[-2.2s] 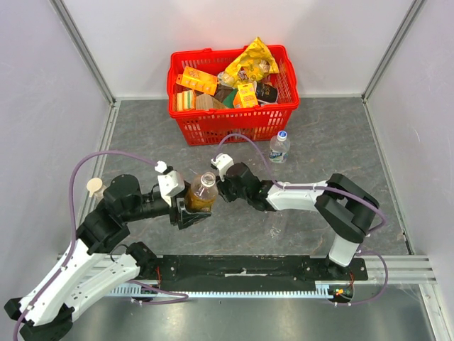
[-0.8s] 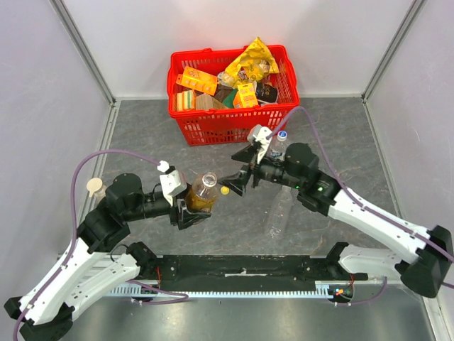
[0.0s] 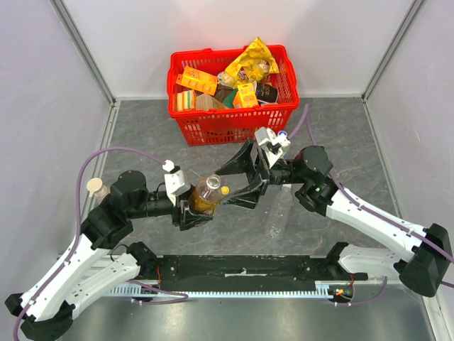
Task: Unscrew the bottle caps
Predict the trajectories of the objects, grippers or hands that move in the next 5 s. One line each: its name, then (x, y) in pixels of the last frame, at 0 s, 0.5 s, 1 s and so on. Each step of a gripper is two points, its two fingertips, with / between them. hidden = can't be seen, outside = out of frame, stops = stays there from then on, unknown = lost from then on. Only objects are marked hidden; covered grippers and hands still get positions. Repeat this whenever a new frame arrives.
amber tea bottle: (206, 197) (208, 197) (209, 197) (209, 199) (212, 194) (214, 187) (213, 180) (200, 174) (200, 175) (201, 178) (201, 178)
robot's left gripper: (209, 197)/(213, 215) (211, 198)/(215, 216) (212, 198)/(216, 216) (212, 196)/(218, 220) (205, 188)/(215, 212) (198, 185)/(211, 207) (186, 179)/(204, 197) stops
robot's right gripper: (220, 199)/(215, 173) (219, 195)/(213, 170) (214, 187)/(212, 178) (213, 184)/(212, 180) (214, 189)/(214, 182) (214, 179)/(216, 173) (204, 162)/(208, 158) (194, 156)/(198, 152) (196, 159)/(200, 155) (195, 170)/(209, 154) (201, 161)/(217, 147)

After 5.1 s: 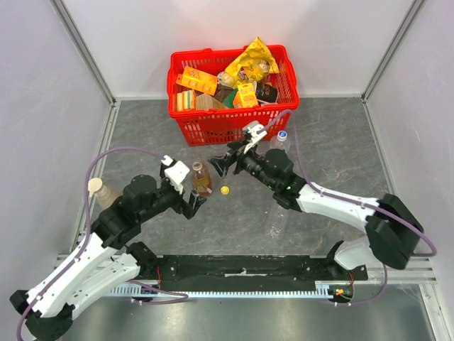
clear empty plastic bottle: (279, 211) (279, 211) (279, 211) (279, 211) (279, 211) (280, 209) (279, 207) (270, 202) (252, 188) (231, 168) (216, 161)
white and blue bottle cap: hidden hidden (287, 185) (287, 185) (287, 185) (293, 185) (297, 185) (291, 179) hidden hidden (232, 138)
robot's left gripper: (188, 180)/(206, 197) (204, 180)/(222, 195) (237, 181)/(255, 193) (259, 201)/(277, 214) (261, 202)/(280, 215) (268, 213)/(285, 224) (267, 215)/(279, 224) (254, 212)/(264, 221) (244, 189)/(255, 199) (216, 172)/(228, 181) (197, 173)/(209, 183)
robot's right gripper: (209, 157)/(227, 144) (239, 152)/(260, 142) (259, 147)/(283, 139) (268, 147)/(292, 140) (271, 149)/(296, 142) (274, 150)/(299, 143) (274, 151)/(300, 144) (271, 151)/(296, 144) (268, 146)/(293, 138) (245, 144)/(268, 132) (235, 138)/(252, 128)

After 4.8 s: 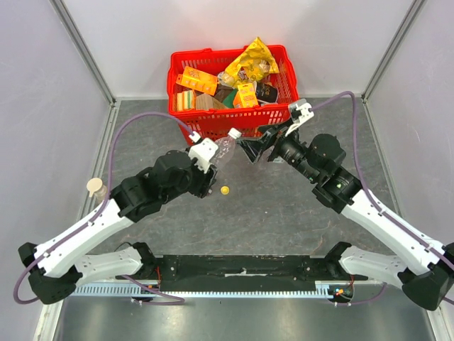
clear empty plastic bottle: (219, 156) (212, 167) (211, 169) (211, 169) (212, 169) (214, 171) (219, 177) (225, 188) (232, 201) (233, 196) (229, 191)
white and blue bottle cap: (234, 134) (229, 145) (228, 148) (228, 148) (228, 149) (231, 150) (237, 154) (244, 164) (251, 177) (253, 173) (249, 169)
robot's left gripper: (203, 169)/(215, 179) (197, 177)/(208, 187) (198, 179)/(209, 189) (198, 178)/(209, 189) (198, 178)/(209, 189) (200, 180)/(210, 190) (209, 184)/(217, 195) (222, 194)/(227, 208) (235, 210)/(233, 225) (236, 204)/(235, 220) (225, 196)/(229, 210)
robot's right gripper: (238, 138)/(258, 127) (227, 142)/(240, 133) (224, 141)/(233, 137) (224, 143)/(233, 140) (225, 142)/(228, 141) (227, 145)/(230, 143) (231, 149)/(233, 145) (240, 163)/(238, 155) (249, 181)/(246, 171) (249, 193)/(238, 163) (244, 177)/(244, 147)

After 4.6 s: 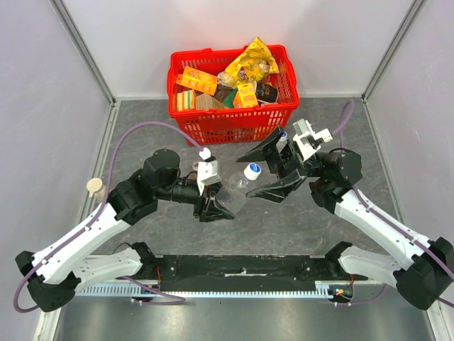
clear empty plastic bottle: (233, 194) (228, 190) (223, 186) (220, 184) (220, 185) (220, 186) (220, 188) (226, 195) (233, 204) (236, 213) (236, 209)
white and blue bottle cap: (253, 170) (248, 168) (243, 165) (240, 164) (239, 166) (239, 167) (239, 168) (244, 173) (251, 181) (258, 190) (257, 186)
robot's left gripper: (234, 201)/(235, 216) (222, 196)/(227, 210) (214, 193)/(221, 205) (209, 192)/(217, 203) (209, 192)/(217, 203) (209, 194)/(217, 205) (210, 194)/(218, 206) (221, 200)/(225, 213) (234, 217)/(231, 231) (237, 224)/(232, 238) (237, 223)/(233, 236)
robot's right gripper: (246, 191)/(238, 159) (241, 167)/(245, 141) (235, 151)/(248, 139) (233, 152)/(245, 146) (233, 160)/(240, 157) (234, 162)/(237, 161) (234, 163)/(237, 161) (237, 168)/(237, 162) (248, 185)/(245, 176) (253, 193)/(249, 183) (253, 201)/(244, 169)

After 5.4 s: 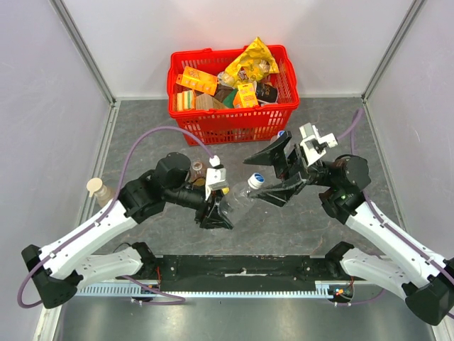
clear empty plastic bottle: (236, 202) (226, 189) (221, 185) (219, 183) (218, 183) (220, 187) (226, 199) (231, 206) (231, 205) (231, 203) (227, 197)
white and blue bottle cap: (256, 180) (242, 168) (238, 166) (236, 164) (235, 163) (236, 166) (242, 174) (246, 180) (246, 180) (247, 180) (245, 175)
robot's left gripper: (233, 212)/(233, 226) (217, 199)/(223, 211) (210, 197)/(219, 206) (209, 196)/(218, 206) (208, 196)/(217, 205) (210, 196)/(219, 206) (224, 205)/(229, 217) (233, 221)/(231, 234) (233, 222)/(231, 236) (230, 219)/(230, 232) (219, 205)/(225, 217)
robot's right gripper: (249, 191)/(244, 160) (238, 157)/(248, 142) (235, 157)/(248, 151) (232, 160)/(240, 157) (231, 158)/(234, 157) (231, 158)/(234, 156) (235, 166)/(235, 160) (245, 184)/(242, 176) (249, 192)/(242, 172) (247, 184)/(245, 156) (241, 157)/(254, 143)

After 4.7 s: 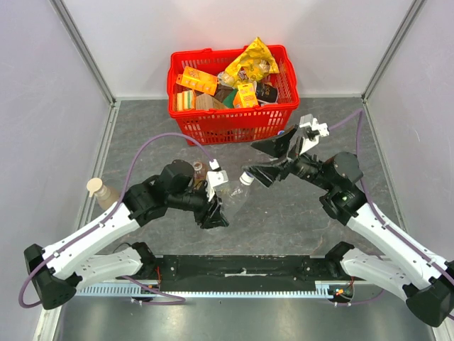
clear empty plastic bottle: (231, 200) (223, 194) (219, 190) (219, 190) (218, 191) (218, 193) (220, 196) (228, 206) (232, 209) (230, 200) (225, 194)
white and blue bottle cap: (247, 178) (243, 173) (240, 170) (239, 171) (239, 172) (238, 172) (239, 174) (244, 183) (247, 185) (245, 176) (241, 172)
robot's left gripper: (225, 211)/(228, 223) (213, 202)/(221, 212) (208, 201)/(217, 211) (208, 201)/(217, 211) (207, 202)/(216, 212) (207, 202)/(216, 212) (216, 207)/(223, 218) (230, 222)/(230, 234) (232, 223)/(231, 235) (227, 209)/(231, 221) (214, 197)/(222, 207)
robot's right gripper: (243, 164)/(252, 143) (238, 158)/(254, 149) (236, 160)/(250, 157) (234, 166)/(244, 164) (234, 168)/(238, 168) (234, 168)/(238, 168) (235, 169)/(236, 165) (243, 185)/(241, 177) (247, 195)/(240, 173) (242, 172)/(246, 150) (236, 160)/(250, 152)

